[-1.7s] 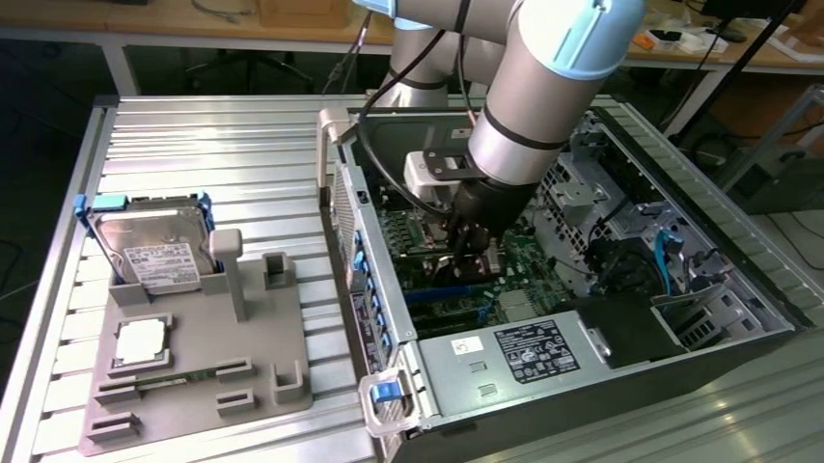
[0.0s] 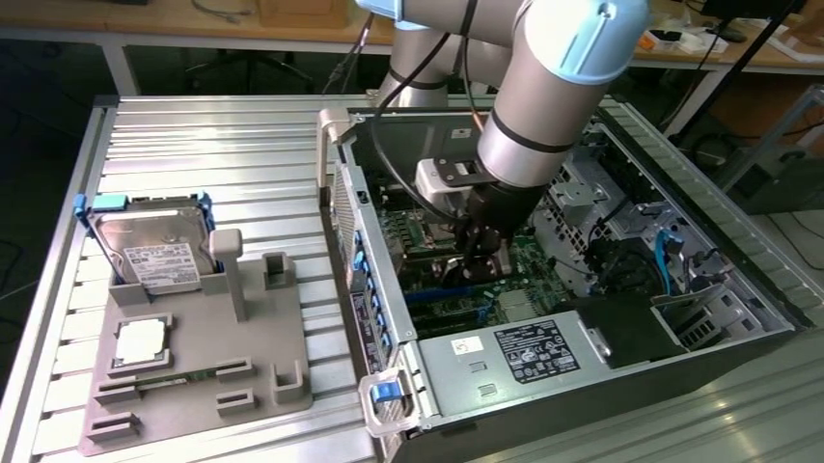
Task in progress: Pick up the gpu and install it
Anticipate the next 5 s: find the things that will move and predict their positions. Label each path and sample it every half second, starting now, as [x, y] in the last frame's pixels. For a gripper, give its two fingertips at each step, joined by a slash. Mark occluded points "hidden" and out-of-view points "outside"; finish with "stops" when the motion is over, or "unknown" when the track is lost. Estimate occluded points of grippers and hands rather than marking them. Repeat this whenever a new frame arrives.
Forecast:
graphics card: [466, 271] [461, 273] [456, 274] [451, 275] stops
gripper: [456, 266]/[461, 278] [452, 267]/[456, 279] [446, 269]/[451, 281] [446, 271]/[451, 282] [443, 271]/[448, 283] [443, 272]/[448, 283] [442, 273]/[446, 285] [439, 279]/[443, 290] [441, 249]/[454, 289] [443, 237]/[459, 283] [444, 244]/[456, 278]

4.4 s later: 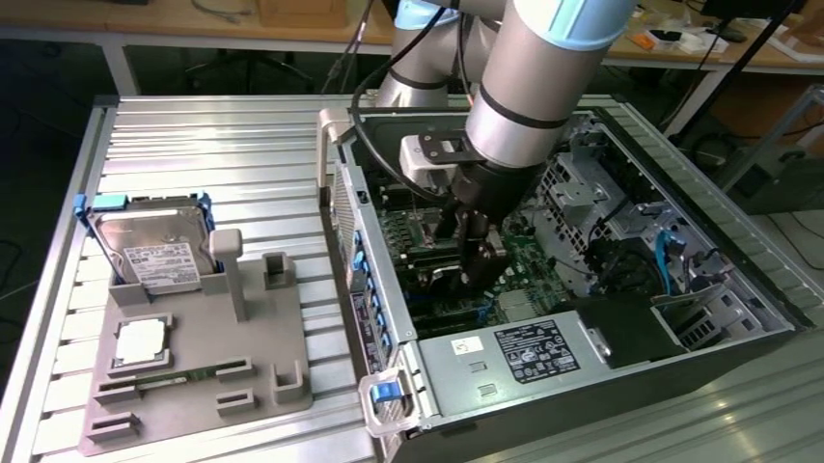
gripper: [443, 237]/[459, 283] [444, 242]/[457, 280] [446, 252]/[453, 273] [448, 259]/[451, 266] [449, 262]/[449, 263] [449, 262]/[449, 263] [450, 262]/[450, 263] [453, 266]/[453, 266] [450, 255]/[450, 255] [437, 249]/[437, 249] [417, 250]/[417, 250]

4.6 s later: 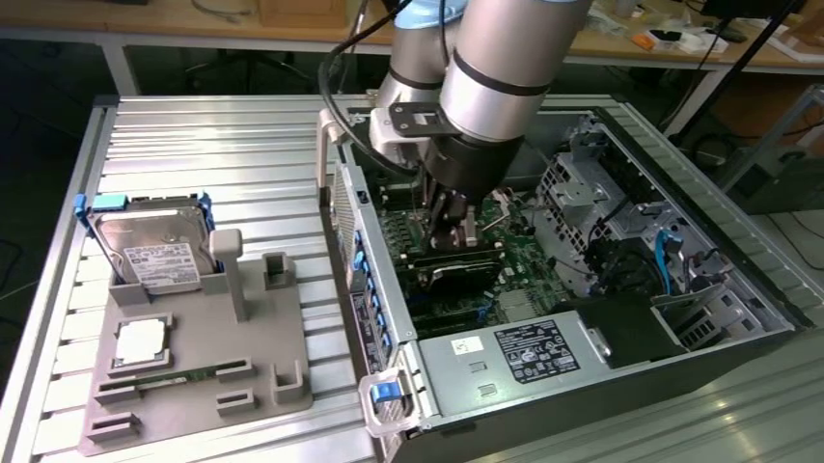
gripper: [433, 249]/[433, 249] [410, 250]/[411, 251] [393, 251]/[393, 252] [391, 251]/[391, 251] [388, 248]/[388, 249] [395, 248]/[395, 249] [398, 253]/[398, 253] [398, 258]/[398, 258] [392, 257]/[392, 258] stops

